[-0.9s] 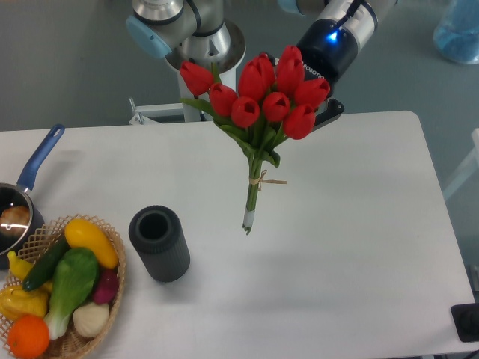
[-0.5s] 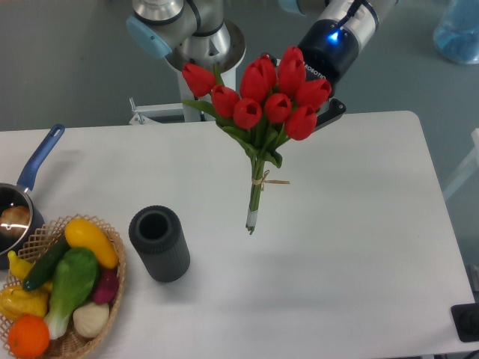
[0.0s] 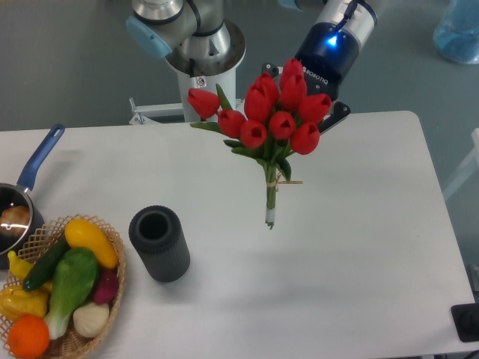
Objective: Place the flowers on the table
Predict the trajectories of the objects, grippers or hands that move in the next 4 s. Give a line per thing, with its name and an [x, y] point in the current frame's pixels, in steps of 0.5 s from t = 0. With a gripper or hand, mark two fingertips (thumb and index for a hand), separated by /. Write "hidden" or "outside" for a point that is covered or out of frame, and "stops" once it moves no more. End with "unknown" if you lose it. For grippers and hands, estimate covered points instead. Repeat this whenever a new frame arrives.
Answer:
red tulip bouquet: [271, 129] [299, 136] [314, 156] [322, 180] [325, 194] [313, 219] [307, 244] [308, 256] [310, 257]
dark grey cylindrical vase: [159, 244] [159, 244] [159, 244] [159, 244] [159, 244] [159, 244] [159, 243] [163, 248] [168, 255]
human hand: outside outside outside outside outside [156, 315]/[204, 286] [149, 286]/[194, 262] [150, 276]/[192, 252] outside
gripper: [283, 154]/[260, 142] [320, 154]/[296, 148] [340, 146]/[318, 145] [345, 168]/[326, 167] [348, 179]/[329, 177] [329, 206]/[312, 203] [322, 230]/[305, 227] [335, 235]/[302, 228] [348, 224]/[305, 217]

